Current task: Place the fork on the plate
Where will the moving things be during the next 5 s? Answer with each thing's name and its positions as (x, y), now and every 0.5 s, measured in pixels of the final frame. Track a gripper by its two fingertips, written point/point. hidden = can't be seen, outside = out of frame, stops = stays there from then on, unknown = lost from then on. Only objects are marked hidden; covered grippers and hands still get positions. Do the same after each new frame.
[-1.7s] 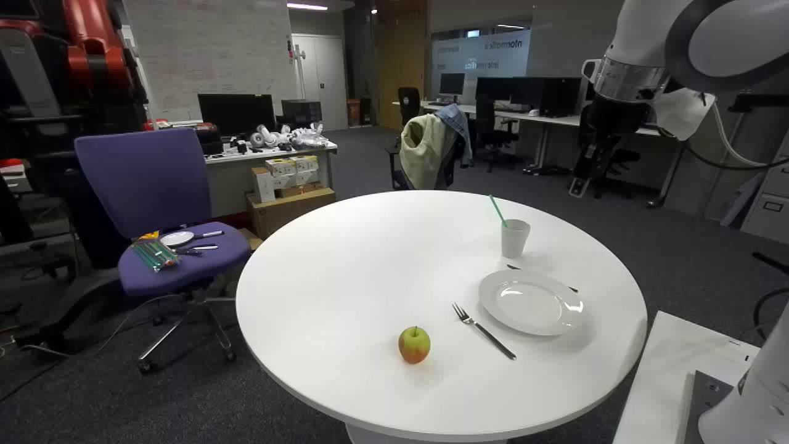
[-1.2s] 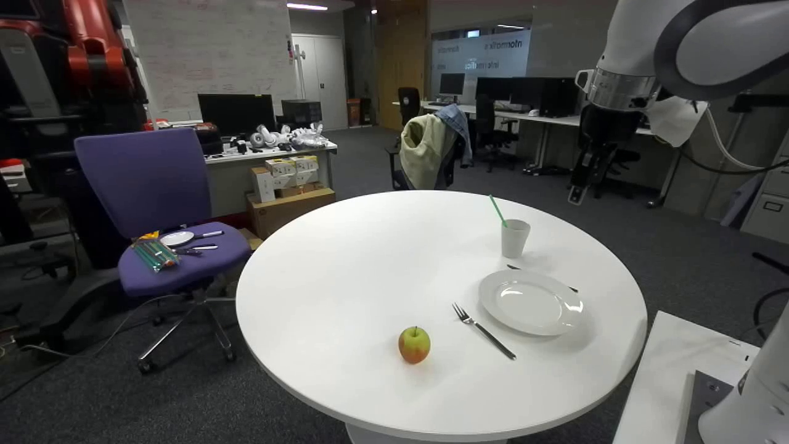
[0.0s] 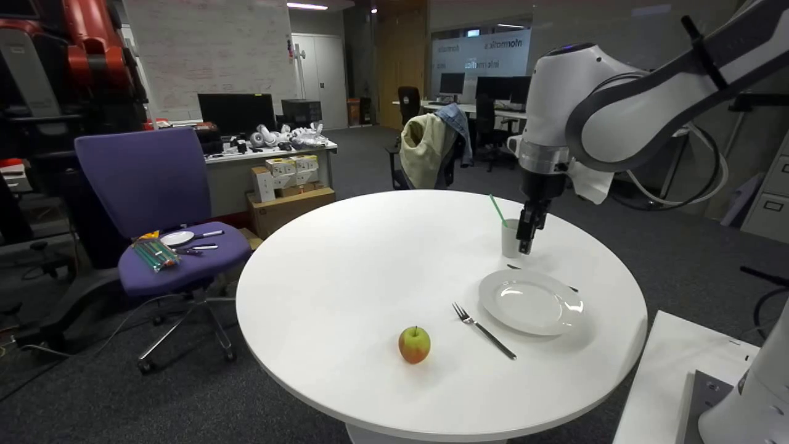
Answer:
gripper: (536, 228)/(523, 252) (533, 230)/(521, 253) (536, 249)/(520, 270) (526, 284)/(500, 302) (511, 294)/(482, 310) (502, 301)/(479, 315) (493, 312)/(474, 325) (487, 320)/(469, 334) (484, 322)/(467, 335) (478, 323)/(468, 331) (475, 327)/(472, 329)

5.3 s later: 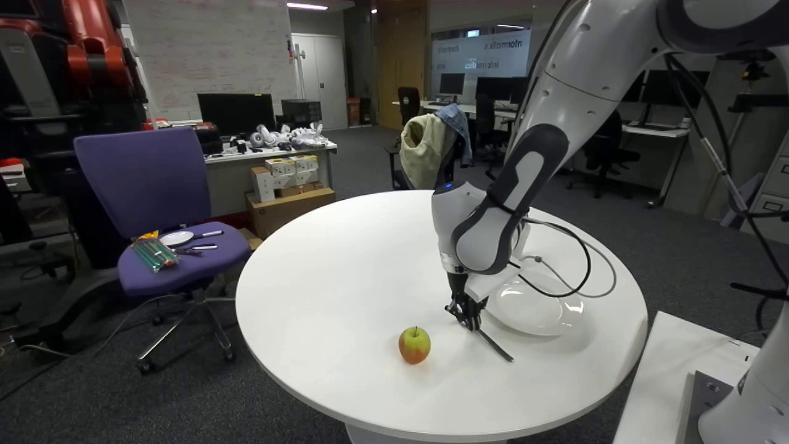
metal fork with dark handle: (482, 333) (484, 317) (500, 306) (524, 297) (532, 290) (534, 286) (535, 294) (531, 302) stops
gripper: (475, 327)/(472, 329) (473, 313)/(471, 315) (490, 298)/(487, 301) (515, 290)/(512, 293) (530, 281)/(528, 284) (525, 278)/(523, 280) (525, 290)/(524, 292) (521, 297)/(519, 299) stops

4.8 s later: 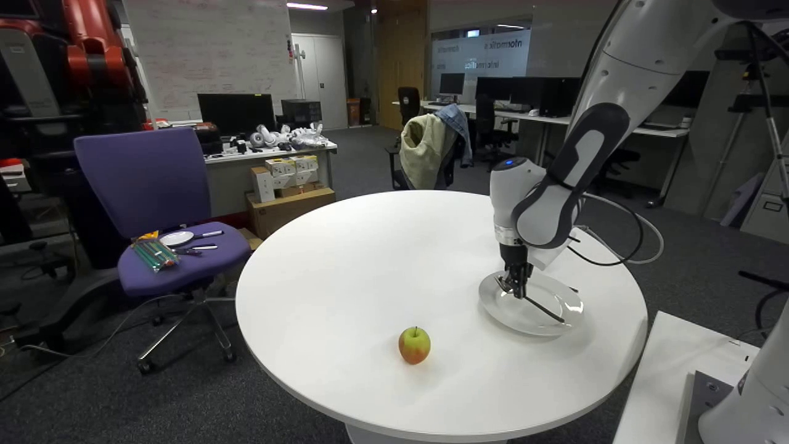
gripper: (520, 295)/(518, 297) (518, 297)/(516, 299) (516, 297)/(514, 299) (515, 297)/(513, 299) (515, 297)/(513, 299) (514, 298)/(512, 300) (513, 298)/(510, 300) (516, 292)/(506, 303) (518, 284)/(501, 304) (520, 273)/(504, 293) (524, 274)/(509, 291)

